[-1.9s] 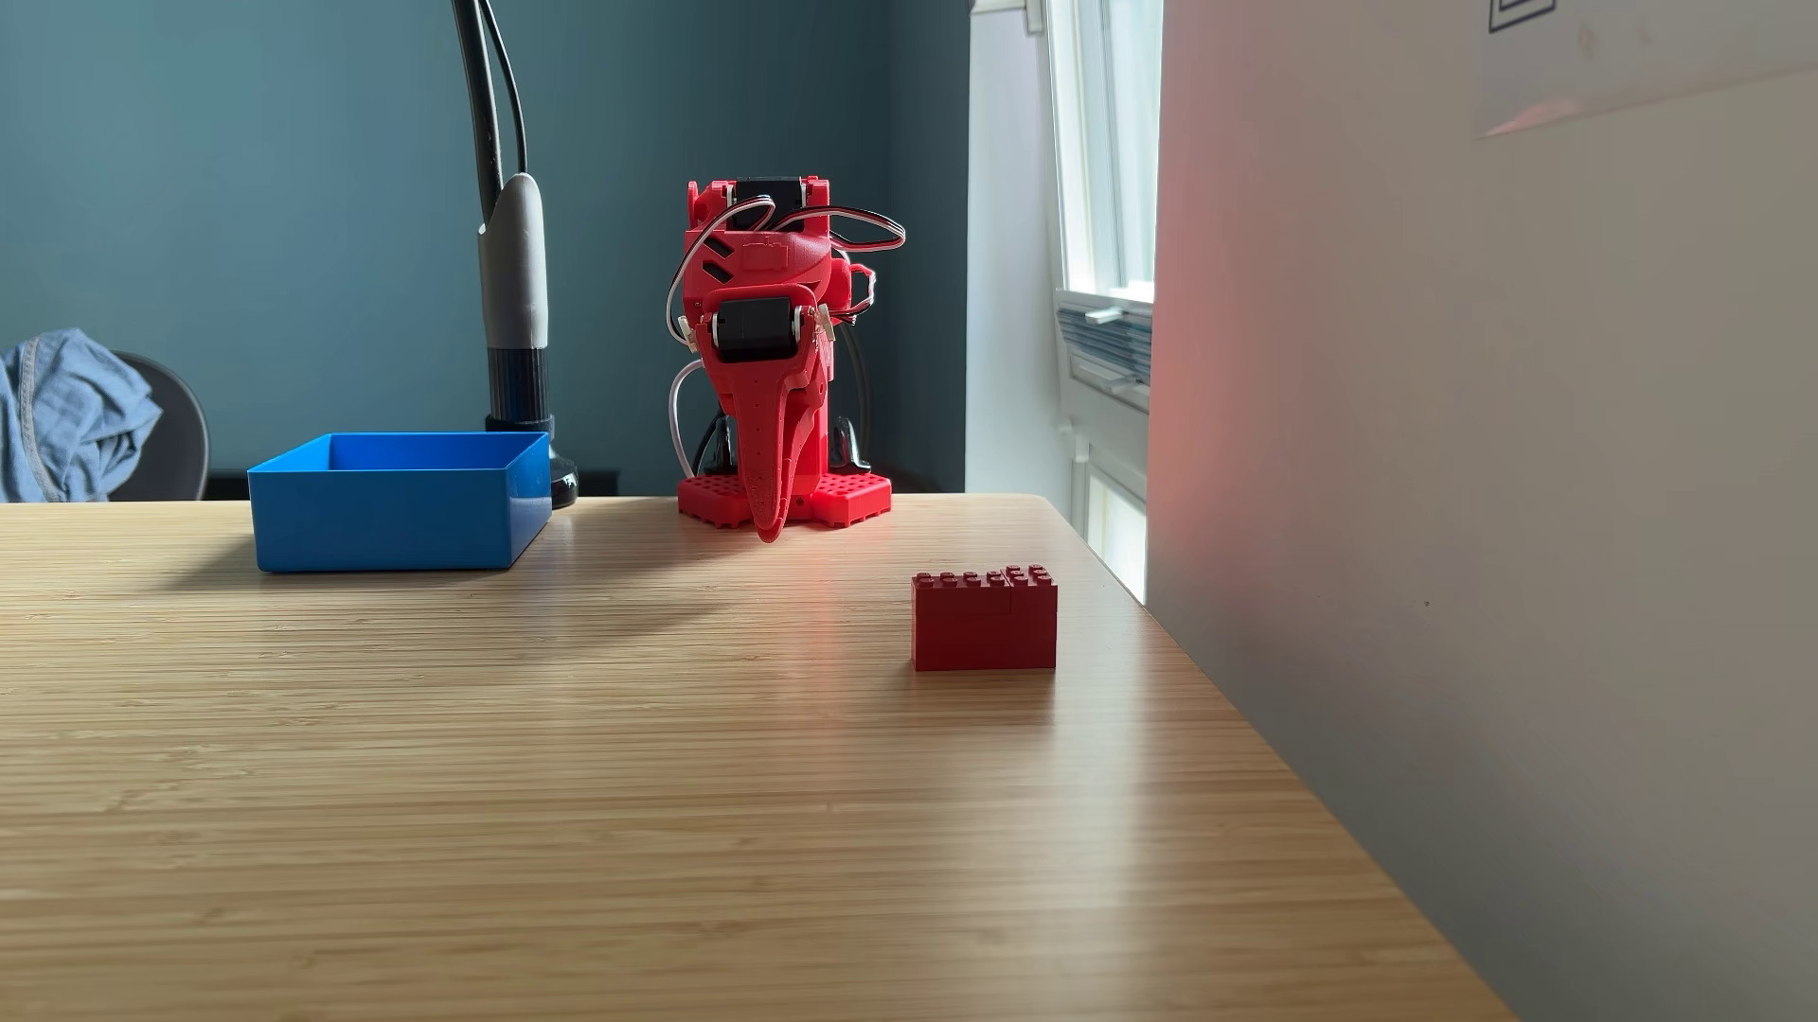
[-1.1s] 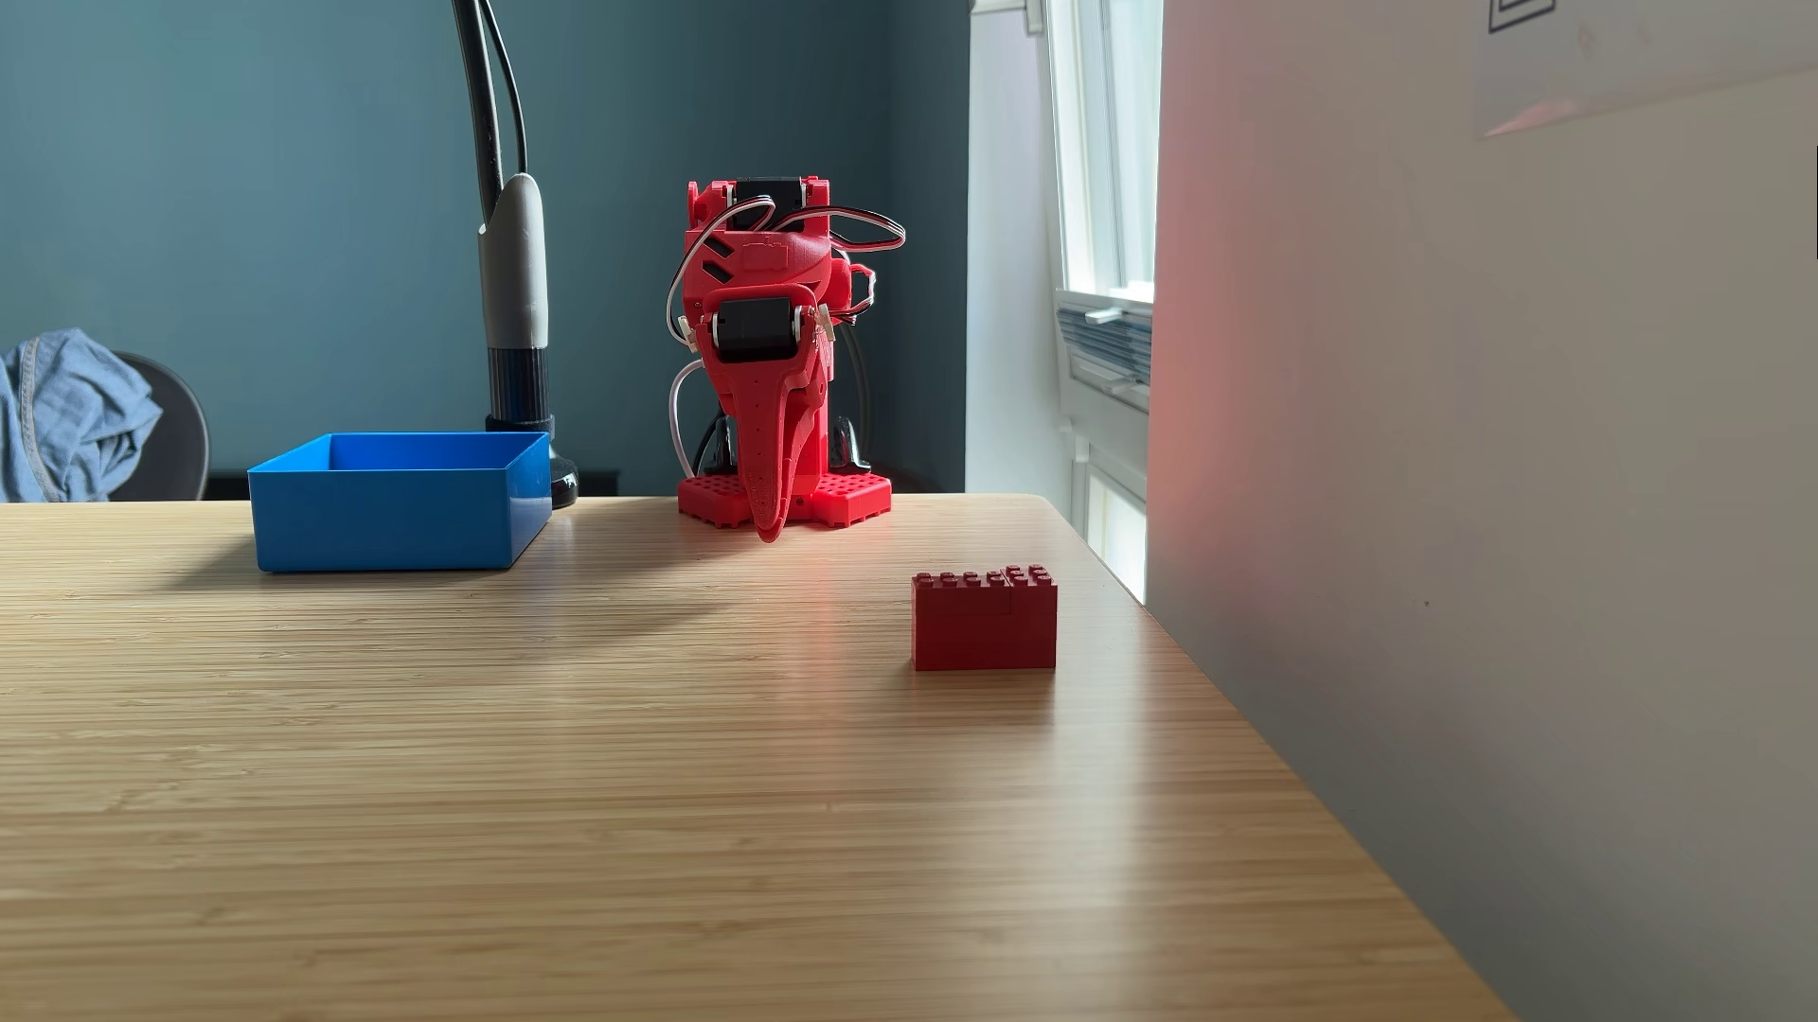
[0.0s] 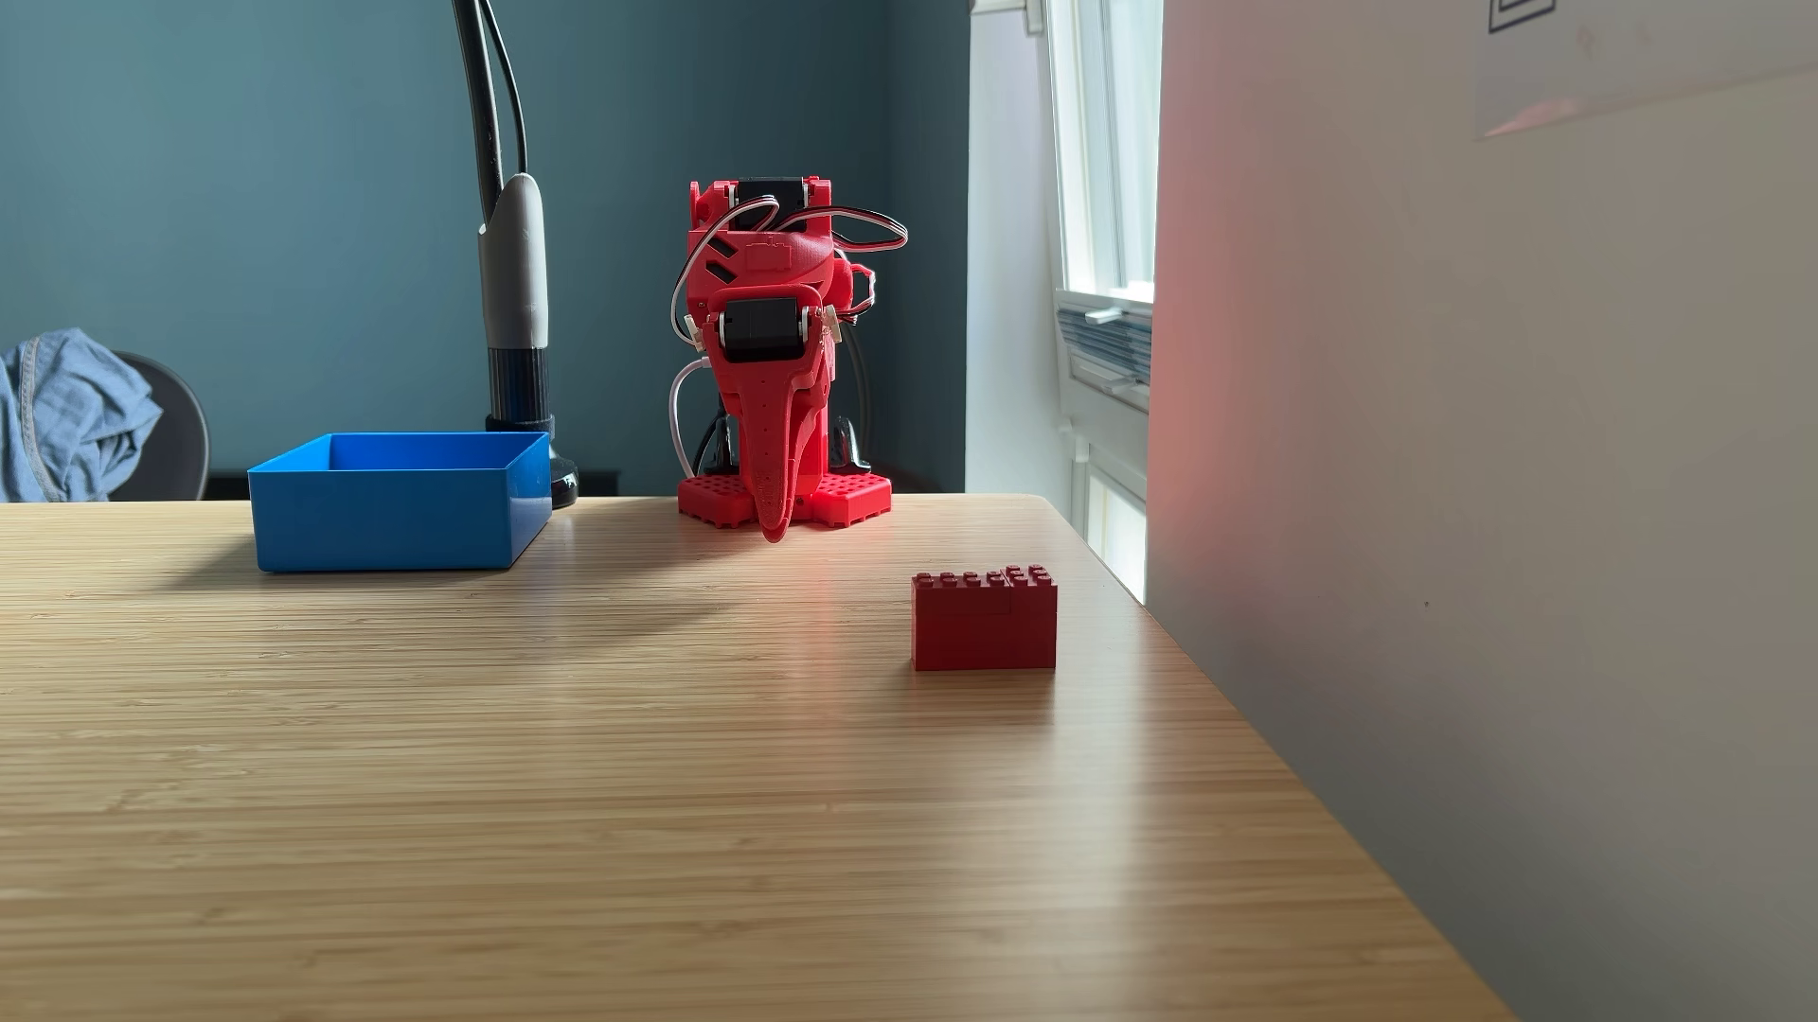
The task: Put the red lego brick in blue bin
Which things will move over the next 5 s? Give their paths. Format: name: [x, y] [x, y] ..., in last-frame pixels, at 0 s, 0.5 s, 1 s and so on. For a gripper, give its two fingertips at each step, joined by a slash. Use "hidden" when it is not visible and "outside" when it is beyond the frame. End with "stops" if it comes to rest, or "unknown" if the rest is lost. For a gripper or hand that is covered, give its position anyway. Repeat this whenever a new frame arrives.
red lego brick: [983, 619] [983, 619] [983, 619] [983, 619] [983, 619] [983, 619] [983, 619] [983, 619] [981, 610] [981, 605] [956, 586]
gripper: [773, 552]/[773, 552] [773, 552]/[773, 552] [773, 552]/[773, 552] [772, 537]/[772, 537] [782, 438]/[768, 414] [861, 456]/[836, 442] [964, 518]/[957, 539] [964, 548]/[953, 577] [971, 598]/[956, 627] [979, 616]/[969, 633] [956, 592]/[952, 613]

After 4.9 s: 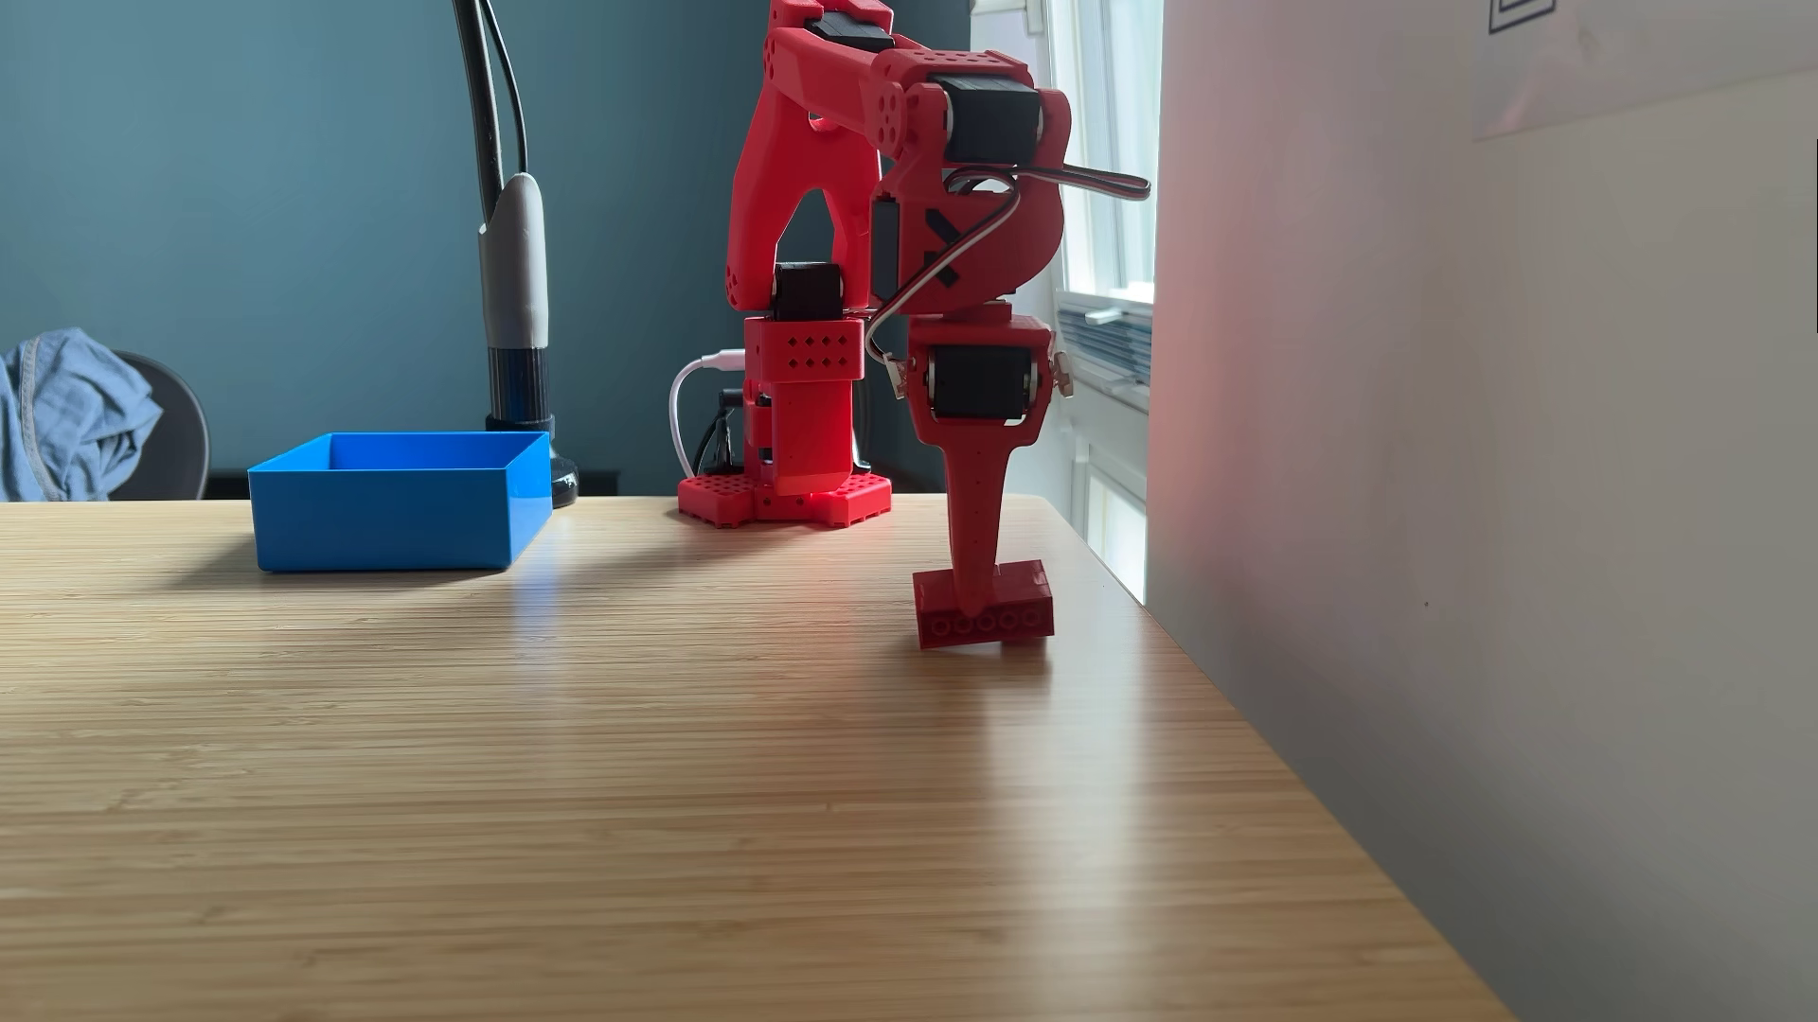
red lego brick: [983, 605] [849, 510] [721, 430] [619, 409] [527, 398] [486, 423] hidden hidden hidden hidden hidden
gripper: [966, 606]/[960, 625] [872, 481]/[865, 502] [697, 418]/[680, 436] [546, 368]/[518, 379] [549, 404]/[523, 419] [494, 428]/[462, 439] [500, 474]/[494, 476] [505, 423]/[493, 427] [606, 380]/[606, 380] [781, 481]/[781, 481] [827, 488]/[827, 488]

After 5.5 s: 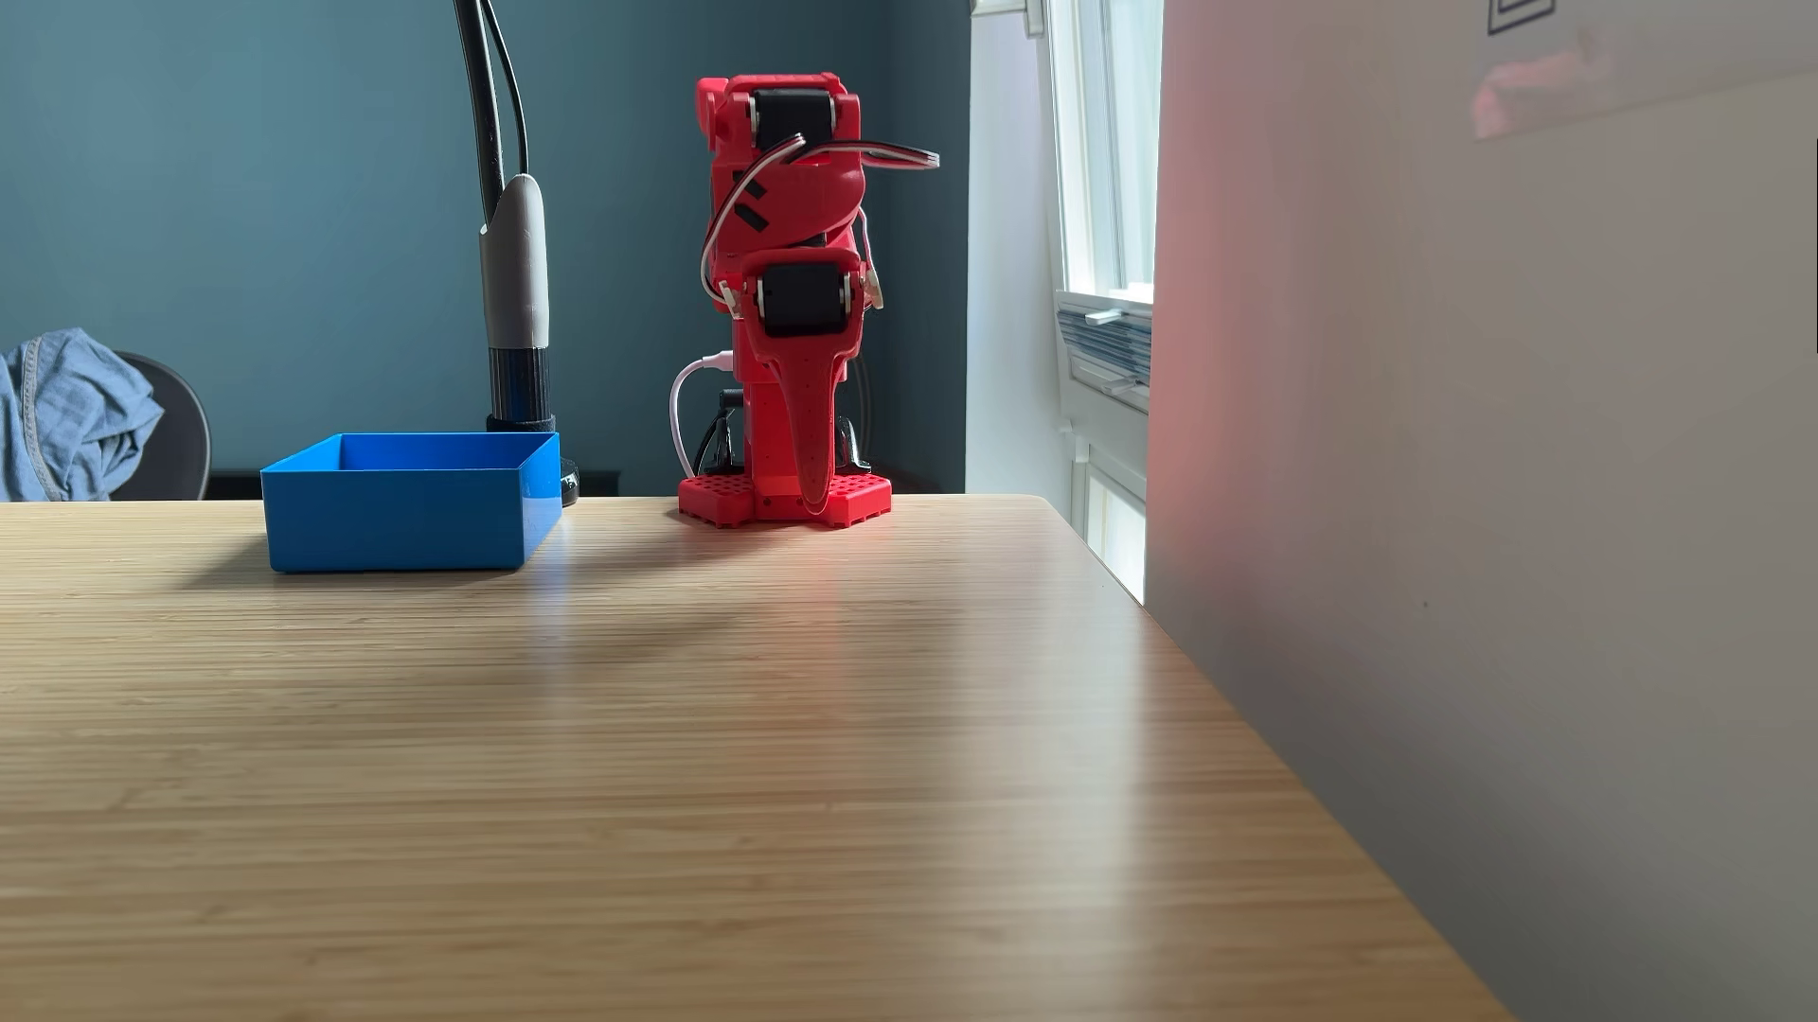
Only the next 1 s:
gripper: [818, 517]/[818, 517] [823, 550]/[823, 550] [824, 565]/[824, 564]

